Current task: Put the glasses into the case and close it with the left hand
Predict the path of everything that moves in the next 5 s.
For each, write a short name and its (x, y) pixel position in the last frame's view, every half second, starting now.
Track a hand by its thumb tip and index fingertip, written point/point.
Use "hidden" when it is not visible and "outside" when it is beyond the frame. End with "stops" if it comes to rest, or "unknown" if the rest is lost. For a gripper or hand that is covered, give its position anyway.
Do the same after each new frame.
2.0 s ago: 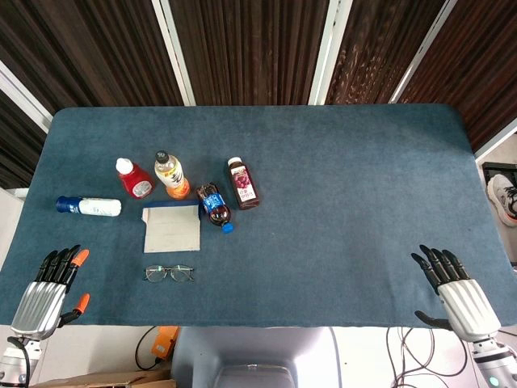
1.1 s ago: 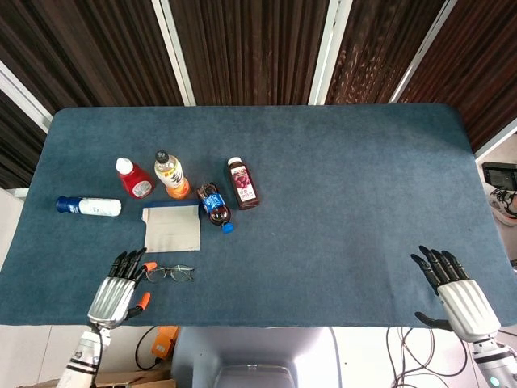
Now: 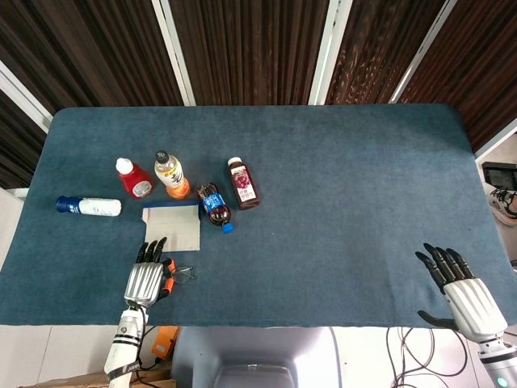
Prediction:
wire-frame glasses: (170, 274) (170, 273) (169, 267) (173, 249) (176, 228) (174, 220) (173, 218) stops
left robot hand: (171, 280)/(173, 270) (171, 277)/(171, 271) (169, 270)/(170, 265) (173, 250)/(174, 245) (176, 228)/(179, 220) (174, 219)/(177, 209) (169, 216)/(171, 207) (166, 218)/(168, 208) (172, 243)/(175, 227) (175, 264)/(179, 244) (175, 258)/(178, 241)
right robot hand: (418, 312)/(416, 253) (418, 312)/(416, 253) (418, 313)/(416, 254) (421, 311)/(419, 251) (426, 307)/(427, 247) (429, 305)/(431, 245) (429, 306)/(431, 246) (427, 308)/(428, 248) (424, 311)/(424, 252) stops

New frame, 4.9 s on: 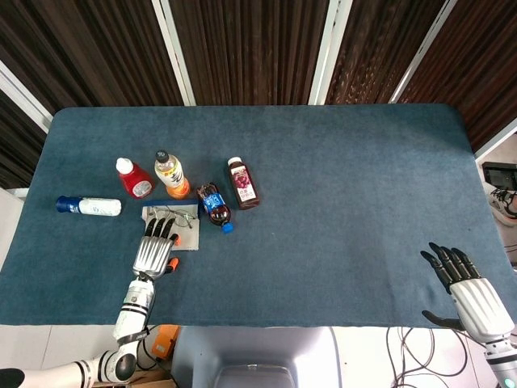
wire-frame glasses: (171, 217) (170, 216) (170, 214) (170, 214) (168, 208) (167, 208) (174, 227) (177, 242) hidden hidden hidden
blue glasses case with grey lining: (170, 226) (170, 225) (170, 223) (170, 223) (168, 216) (167, 213) (172, 230) (176, 241) (175, 242) (173, 240) (172, 239)
left robot hand: (176, 259)/(179, 242) (171, 251)/(174, 236) (171, 249)/(174, 237) (172, 250)/(174, 237) (167, 241)/(169, 230) (166, 234)/(167, 225) (167, 248)/(170, 239) (167, 254)/(169, 244) (169, 245)/(171, 234) (168, 237)/(170, 220) (162, 239)/(164, 210)

